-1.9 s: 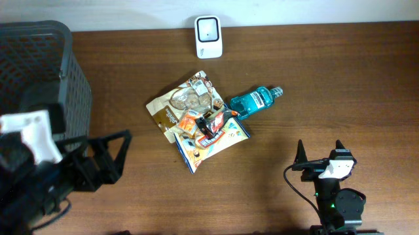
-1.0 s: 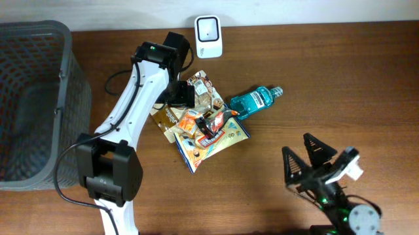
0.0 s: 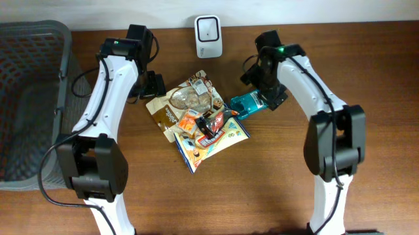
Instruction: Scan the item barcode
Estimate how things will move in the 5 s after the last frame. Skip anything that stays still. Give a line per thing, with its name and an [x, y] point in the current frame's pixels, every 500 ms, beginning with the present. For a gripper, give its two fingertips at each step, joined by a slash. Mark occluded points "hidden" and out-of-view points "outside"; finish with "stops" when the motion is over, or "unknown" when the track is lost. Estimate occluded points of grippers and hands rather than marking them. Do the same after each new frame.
teal mouthwash bottle: [255, 101] [255, 104] [255, 106] [251, 92] [250, 92] [252, 93] [231, 62] [204, 23] [330, 57] [410, 102] [415, 124]
robot's right gripper: [248, 85]/[268, 105] [248, 97]/[265, 114] [251, 101]/[263, 114] [242, 80]/[264, 84] [240, 88]/[266, 90] [245, 90]/[261, 92] [213, 34]/[229, 35] [200, 39]/[216, 38] [354, 43]/[367, 54] [410, 107]/[418, 121] outside

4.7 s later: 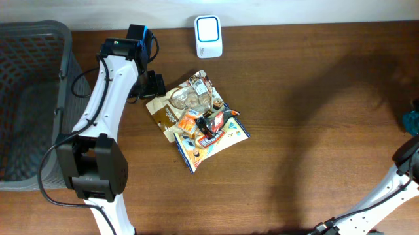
teal mouthwash bottle: [416, 119] [414, 126] [414, 131] stops
red and black snack packet: [217, 122] [217, 122] [217, 122] [217, 123] [219, 123] [219, 123] [219, 123] [231, 122] [283, 110] stops
robot's right gripper: [418, 112]/outside [414, 53]/outside [226, 99]/[248, 93] [207, 111]/[228, 115] [232, 110]/[251, 116] [243, 102]/[261, 110] [212, 118]/[226, 130] [233, 107]/[242, 113] [272, 111]/[294, 116] [276, 104]/[296, 106] [279, 110]/[291, 111]

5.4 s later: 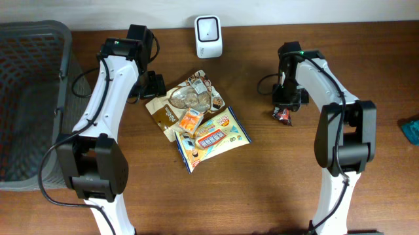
red and black snack packet: [283, 113] [280, 112] [263, 112] [255, 102] [251, 99] [253, 106] [254, 106] [244, 91] [228, 66] [211, 40] [294, 49]
robot's right gripper: [283, 108]/[287, 108] [271, 99]/[288, 98] [249, 114]/[267, 116] [244, 69]/[268, 61] [267, 97]/[268, 97] [249, 103]/[269, 97] [249, 103]/[256, 101] [251, 93]/[251, 93] [228, 50]/[228, 50] [205, 34]/[205, 34] [247, 23]/[247, 23]

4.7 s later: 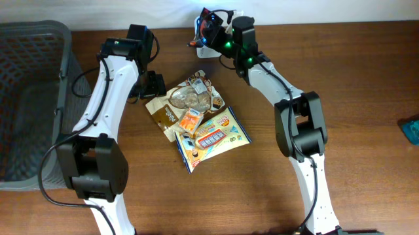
teal mouthwash bottle: [414, 131] hidden [414, 131] [414, 131] [412, 122] [409, 112] stops
red and black snack packet: [205, 30] [353, 62] [404, 99] [409, 107] [406, 102] [403, 96] [402, 95] stops
robot's right gripper: [204, 31]/[204, 31] [350, 41]/[350, 41] [414, 99]/outside outside outside outside outside [407, 56]/outside [208, 84]/[229, 90] [192, 119]/[204, 125] [195, 119]/[197, 121]

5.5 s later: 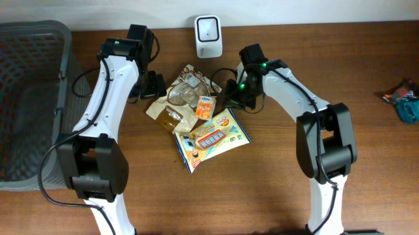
small orange tissue pack: [206, 108] [205, 108] [206, 107] [206, 106] [202, 110] [202, 111] [210, 108] [231, 100] [242, 102] [244, 104] [243, 99]
robot's right gripper: [223, 105]/[224, 106] [209, 103]/[218, 106] [202, 111]/[212, 112] [212, 101]/[212, 101] [226, 84]/[228, 86] [202, 110]/[209, 107] [199, 116]/[206, 113] [240, 93]/[240, 93] [275, 105]/[282, 113] [245, 99]/[253, 102] [246, 104]/[246, 104]

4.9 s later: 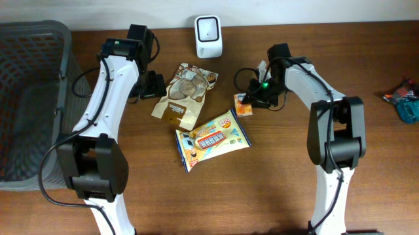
small orange tissue pack: [243, 104] [245, 80] [231, 82] [213, 23] hidden hidden hidden hidden [416, 134] stops
robot's right gripper: [243, 103]/[249, 105] [248, 80]/[248, 80] [234, 82]/[234, 82] [218, 22]/[219, 23] [214, 27]/[214, 27] [241, 18]/[242, 18] [409, 78]/[410, 78] outside outside [345, 46]/[359, 65] [197, 83]/[219, 90]

